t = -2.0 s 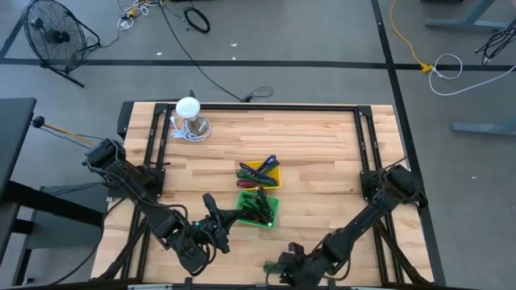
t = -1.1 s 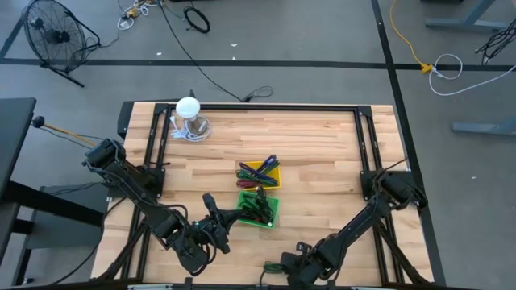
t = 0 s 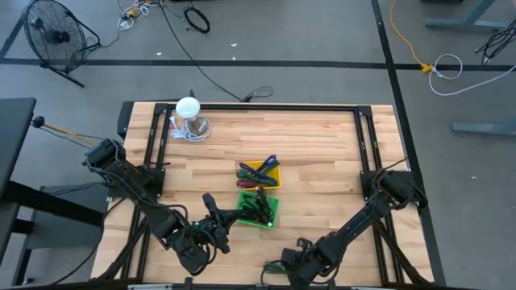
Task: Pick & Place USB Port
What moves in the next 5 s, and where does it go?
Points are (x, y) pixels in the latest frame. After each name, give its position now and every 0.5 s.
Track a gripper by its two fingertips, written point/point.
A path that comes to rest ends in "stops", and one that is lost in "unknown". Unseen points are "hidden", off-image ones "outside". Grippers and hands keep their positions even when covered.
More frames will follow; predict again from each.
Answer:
green coiled USB cable: (277, 269) (276, 271) (272, 265) (269, 240) (266, 220) (263, 221) (262, 215) (262, 185) (258, 171) stops
robot's left gripper: (242, 211)/(243, 211) (242, 211)/(243, 211) (242, 210)/(243, 211) (251, 218)/(252, 219) (263, 207)/(266, 221) (275, 219)/(273, 236) (276, 217)/(276, 218) (272, 174)/(272, 175) (268, 150)/(268, 151) (273, 160)/(273, 161) (279, 164)/(279, 164)
robot's right gripper: (291, 275)/(292, 269) (290, 277)/(291, 271) (290, 273)/(290, 273) (282, 249)/(282, 249) (283, 226)/(283, 226) (272, 222)/(272, 222) (273, 219)/(274, 216) (289, 220)/(290, 217) (294, 226)/(294, 224) stops

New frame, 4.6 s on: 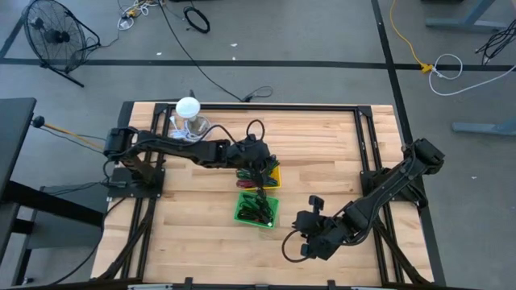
robot's left gripper: (274, 160)/(274, 161) (279, 164)/(279, 165) (274, 164)/(275, 166) (269, 161)/(272, 167) (262, 154)/(265, 161) (249, 146)/(252, 153) (234, 151)/(236, 157) (215, 171)/(216, 177) (207, 179)/(206, 185) stops
robot's right gripper: (293, 226)/(293, 224) (291, 227)/(292, 225) (291, 228)/(291, 225) (291, 228)/(291, 225) (291, 228)/(291, 226) (289, 230)/(289, 228) (282, 214)/(283, 211) (282, 187)/(283, 185) (301, 172)/(301, 170) (304, 165)/(304, 164) (306, 163)/(306, 162)

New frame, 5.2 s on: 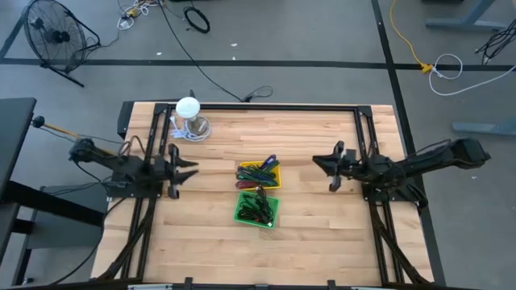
robot's left gripper: (199, 166)/(199, 172) (195, 155)/(196, 161) (196, 153)/(197, 160) (191, 133)/(194, 138) (188, 127)/(191, 132) (188, 127)/(191, 132) (197, 140)/(199, 145) (203, 164)/(202, 170) stops
robot's right gripper: (312, 159)/(312, 157) (354, 138)/(353, 136) (377, 130)/(376, 129) (359, 138)/(358, 136) (324, 172)/(324, 170) stops

